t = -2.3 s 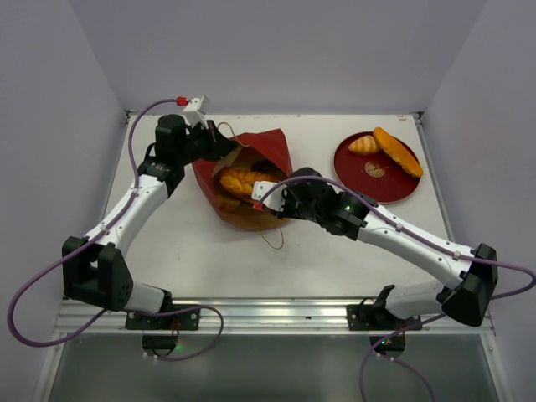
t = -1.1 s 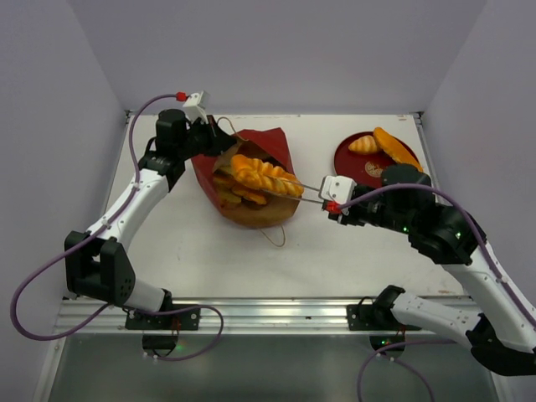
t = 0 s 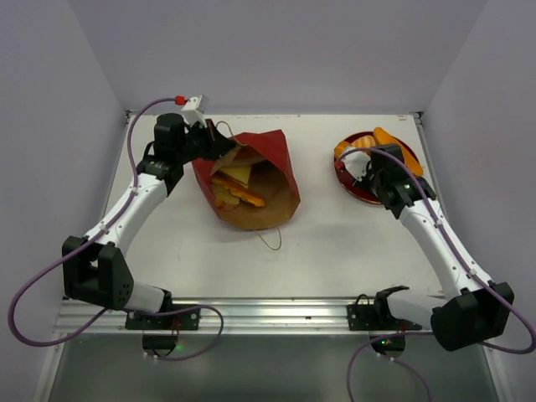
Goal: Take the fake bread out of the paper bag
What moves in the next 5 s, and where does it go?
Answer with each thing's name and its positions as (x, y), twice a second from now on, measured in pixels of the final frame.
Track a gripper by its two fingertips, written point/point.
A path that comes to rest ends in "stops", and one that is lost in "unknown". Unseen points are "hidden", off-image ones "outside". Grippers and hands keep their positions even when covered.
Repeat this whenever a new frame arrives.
thick braided loaf: (360, 163) (364, 170) (362, 173) (361, 177) stops
robot's right gripper: (379, 187)/(385, 179) (377, 191)/(383, 183) (375, 193)/(381, 183) (373, 194)/(381, 182) (370, 189)/(378, 178) (354, 202)/(359, 190) (291, 224)/(292, 213) (279, 208)/(281, 197) (281, 212)/(284, 200) stops

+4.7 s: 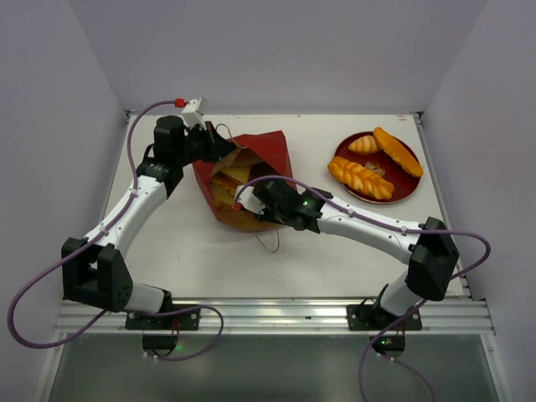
red paper bag: (245, 180) (245, 180) (245, 180) (245, 179) (244, 176) (242, 171) stops
long flat twisted bread: (238, 190) (239, 189) (244, 186) (249, 192) (263, 193) (272, 199) (288, 162) (323, 122) (357, 142) (373, 156) (374, 157)
robot's left gripper: (234, 146)/(234, 146) (234, 146)/(234, 146) (233, 145)/(233, 145) (233, 145)/(233, 145) (232, 141)/(232, 141) (229, 133)/(229, 133) (228, 132)/(228, 132) (228, 133)/(228, 133) (227, 137)/(227, 137) (227, 141)/(227, 141) (228, 141)/(228, 141)
robot's right gripper: (281, 211)/(283, 202) (285, 206)/(287, 199) (301, 199)/(304, 191) (313, 209)/(316, 201) (332, 214)/(335, 206) (356, 226)/(360, 217) (374, 205)/(380, 197) (386, 178)/(393, 170) (402, 178)/(409, 172) (410, 193)/(417, 188) (410, 195)/(418, 190)

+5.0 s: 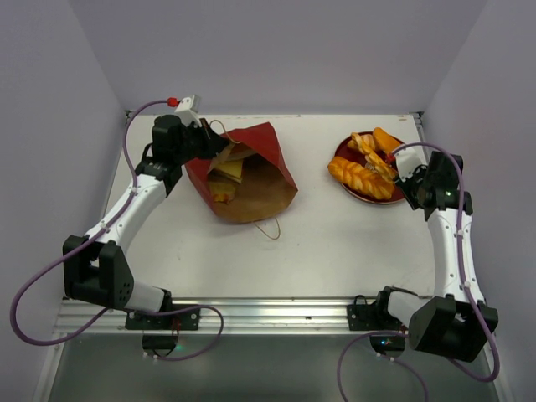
long flat twisted bread: (374, 157) (376, 161) (376, 166) stops
robot's left gripper: (228, 141)/(228, 141) (228, 142)/(228, 142) (228, 142)/(228, 142) (228, 142)/(228, 142) (228, 141)/(228, 141) (230, 148)/(230, 148) (230, 151)/(230, 151) stops
robot's right gripper: (410, 196)/(418, 191) (415, 199)/(424, 193) (416, 198)/(427, 191) (399, 194)/(405, 189) (322, 214)/(324, 206) (273, 217)/(273, 209) (273, 216)/(273, 208) (273, 209)/(274, 201) (268, 210)/(268, 197) (265, 214)/(265, 200) (257, 212)/(257, 199)

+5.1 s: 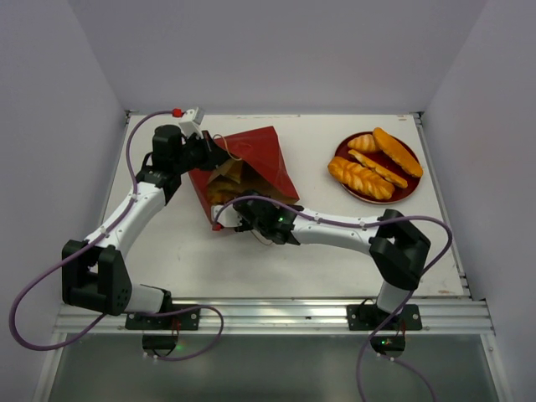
bread slice: (223, 193) (224, 193) (227, 193) (257, 215) (290, 161) (344, 127) (370, 143) (369, 146) (372, 156) stops
robot's right gripper: (256, 211)/(256, 198) (257, 205)/(257, 202) (281, 207)/(281, 202) (321, 227)/(321, 223) (346, 198)/(347, 193) (377, 169)/(380, 165) (396, 177)/(399, 174) (393, 178)/(397, 173) (390, 182)/(397, 172) (389, 183)/(396, 173) (379, 183)/(385, 175)

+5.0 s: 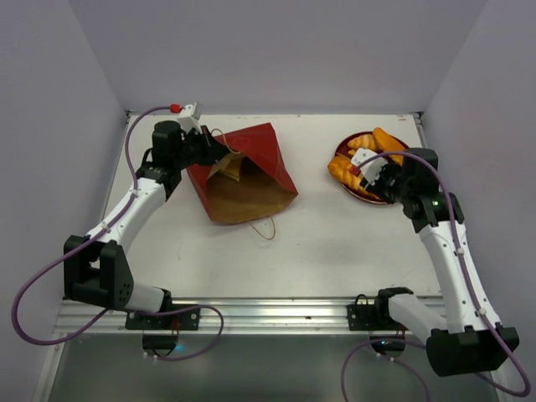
robot's right gripper: (375, 185)/(381, 176) (321, 217)/(322, 210) (271, 204)/(272, 197) (265, 193)/(265, 185) (264, 192)/(264, 183) (263, 199)/(264, 189) (263, 200)/(264, 189) (262, 198)/(263, 186) (261, 193)/(263, 181) (261, 196)/(263, 184) (261, 200)/(262, 188)

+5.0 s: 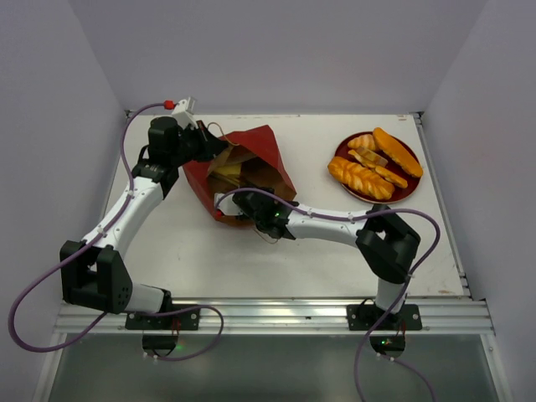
triangular sandwich: (227, 173) (226, 175) (227, 180) (234, 186) (249, 190) (263, 194) (278, 181) (296, 160) (320, 138) (360, 144) (368, 152)
robot's right gripper: (261, 200)/(262, 188) (262, 194)/(262, 192) (270, 196)/(271, 193) (287, 204)/(287, 201) (313, 220)/(313, 216) (342, 223)/(343, 219) (358, 211)/(360, 207) (370, 197)/(372, 193) (373, 179)/(375, 175) (394, 180)/(397, 177) (394, 192)/(396, 190)

